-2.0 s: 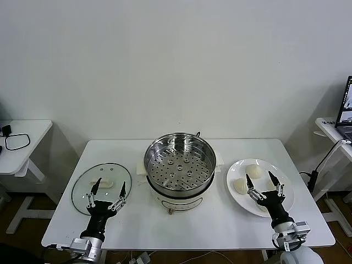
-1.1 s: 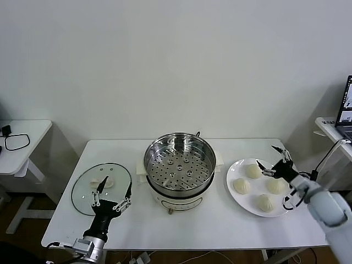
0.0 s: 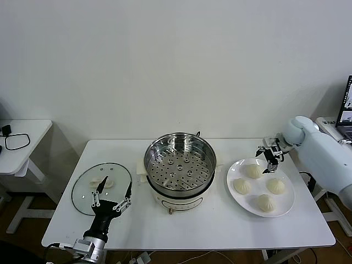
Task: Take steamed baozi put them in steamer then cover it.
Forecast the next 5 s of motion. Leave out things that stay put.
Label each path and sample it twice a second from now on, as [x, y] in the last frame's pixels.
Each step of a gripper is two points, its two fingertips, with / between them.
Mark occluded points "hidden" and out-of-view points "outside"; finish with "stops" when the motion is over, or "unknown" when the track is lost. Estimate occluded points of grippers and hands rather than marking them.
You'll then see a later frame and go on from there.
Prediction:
white baozi: [254, 171] [254, 171] [253, 171] [254, 169] [255, 163] [244, 140] [204, 138] [183, 145] [178, 148] [176, 150] [175, 151]
robot's left gripper: [106, 178]/[131, 183] [106, 178]/[130, 184] [106, 178]/[131, 184] [107, 178]/[131, 184] [107, 178]/[132, 183] [103, 178]/[128, 184] [96, 180]/[121, 185] [90, 182]/[115, 187] [87, 183]/[112, 188] [86, 184]/[111, 188] [90, 182]/[115, 187]
robot's right gripper: [260, 157]/[266, 174] [257, 160]/[264, 176] [256, 164]/[263, 180] [256, 166]/[261, 178] [257, 157]/[264, 170] [242, 134]/[256, 146] [201, 133]/[219, 138] [177, 142]/[194, 145] [171, 146]/[187, 148] [171, 146]/[190, 149] [201, 130]/[220, 142]

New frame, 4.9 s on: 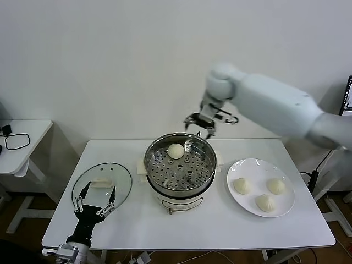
white baozi: [241, 186] [241, 186] [241, 186] [241, 186] [241, 185] [243, 184] [247, 172] [231, 164] [201, 162] [171, 160] [163, 163]
robot's left gripper: [89, 182]/[114, 187] [93, 182]/[119, 187] [95, 182]/[120, 188] [96, 183]/[121, 189] [96, 184]/[121, 190] [99, 184]/[123, 190] [102, 182]/[127, 188] [102, 181]/[126, 188] [96, 180]/[121, 186] [93, 181]/[118, 187] [90, 181]/[115, 187]
robot's right gripper: [189, 131]/[208, 140] [240, 148]/[253, 165] [249, 168]/[257, 185] [246, 175]/[252, 192] [243, 177]/[249, 194] [243, 178]/[248, 193] [251, 169]/[256, 185] [238, 148]/[244, 165] [197, 144]/[203, 162] [171, 149]/[176, 165] [162, 157]/[167, 173]

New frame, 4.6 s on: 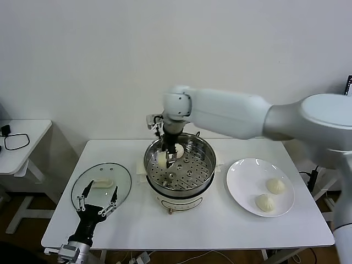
white baozi: [165, 160] [163, 164] [160, 169] stops
white baozi: [266, 203] [266, 203] [266, 203] [266, 203] [266, 203] [266, 203] [266, 203] [265, 201] [261, 178] [242, 163] [213, 162]
robot's right gripper: [168, 151]/[173, 166] [162, 156]/[167, 174] [179, 144]/[184, 162] [243, 154]/[252, 173] [271, 178]/[281, 197] [270, 190]/[279, 208] [266, 193]/[275, 212] [265, 195]/[272, 211] [265, 179]/[273, 195] [239, 134]/[253, 149] [197, 133]/[217, 140]

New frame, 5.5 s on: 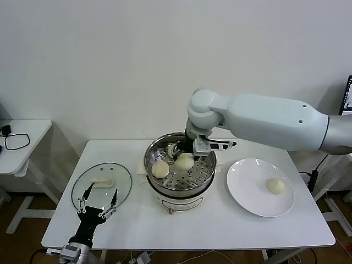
white baozi: [184, 162] [183, 172] [181, 182] stops
white baozi: [276, 186] [276, 186] [276, 186] [276, 186] [276, 186] [276, 186] [276, 186] [276, 186] [276, 184] [278, 179] [274, 172]
robot's right gripper: [179, 158]/[199, 159] [174, 173]/[193, 172] [174, 181]/[193, 180] [173, 176]/[195, 176] [208, 148]/[229, 158] [257, 151]/[271, 168] [276, 168]/[285, 186] [277, 175]/[285, 193] [275, 177]/[282, 195] [275, 179]/[281, 193] [278, 167]/[283, 181]

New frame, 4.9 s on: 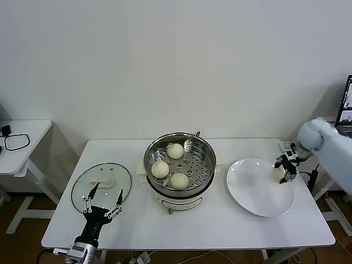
white baozi: [279, 174] [252, 162] [224, 150] [205, 153] [194, 159] [195, 164] stops
robot's left gripper: [98, 183]/[122, 190] [99, 181]/[123, 189] [96, 182]/[120, 189] [91, 183]/[115, 189] [90, 184]/[114, 190] [89, 184]/[113, 190] [90, 183]/[114, 189] [86, 174]/[111, 180] [81, 164]/[107, 169] [79, 162]/[106, 167] [77, 171]/[102, 179]
robot's right gripper: [278, 171]/[284, 186] [262, 150]/[267, 166] [228, 143]/[234, 160] [204, 144]/[210, 159] [195, 152]/[200, 166] [196, 157]/[202, 172] [200, 147]/[206, 164] [208, 136]/[209, 155] [219, 111]/[205, 128] [238, 132]/[216, 140] [246, 154]/[223, 157]

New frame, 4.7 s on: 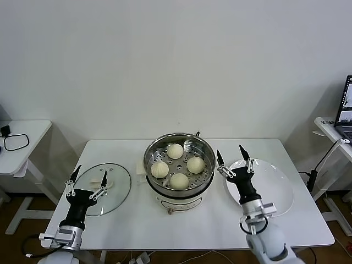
glass lid with cream handle: [102, 189] [102, 189] [102, 189] [102, 189] [102, 189] [102, 189] [102, 189] [102, 189] [97, 184] [89, 171] [108, 160]
robot's left gripper: [79, 165]/[106, 170] [79, 176]/[100, 186] [88, 189]/[97, 202] [90, 183]/[96, 195] [92, 175]/[97, 187] [95, 169]/[99, 182] [97, 165]/[101, 178] [101, 168]/[103, 174] [101, 170]/[102, 171] [84, 155]/[85, 156] [95, 134]/[96, 137]
robot's right gripper: [243, 144]/[220, 149] [248, 158]/[224, 160] [249, 161]/[225, 162] [248, 163]/[224, 164] [248, 164]/[224, 166] [249, 164]/[224, 166] [249, 165]/[225, 167] [247, 166]/[223, 168] [246, 165]/[223, 167] [245, 162]/[221, 164] [244, 161]/[220, 163]

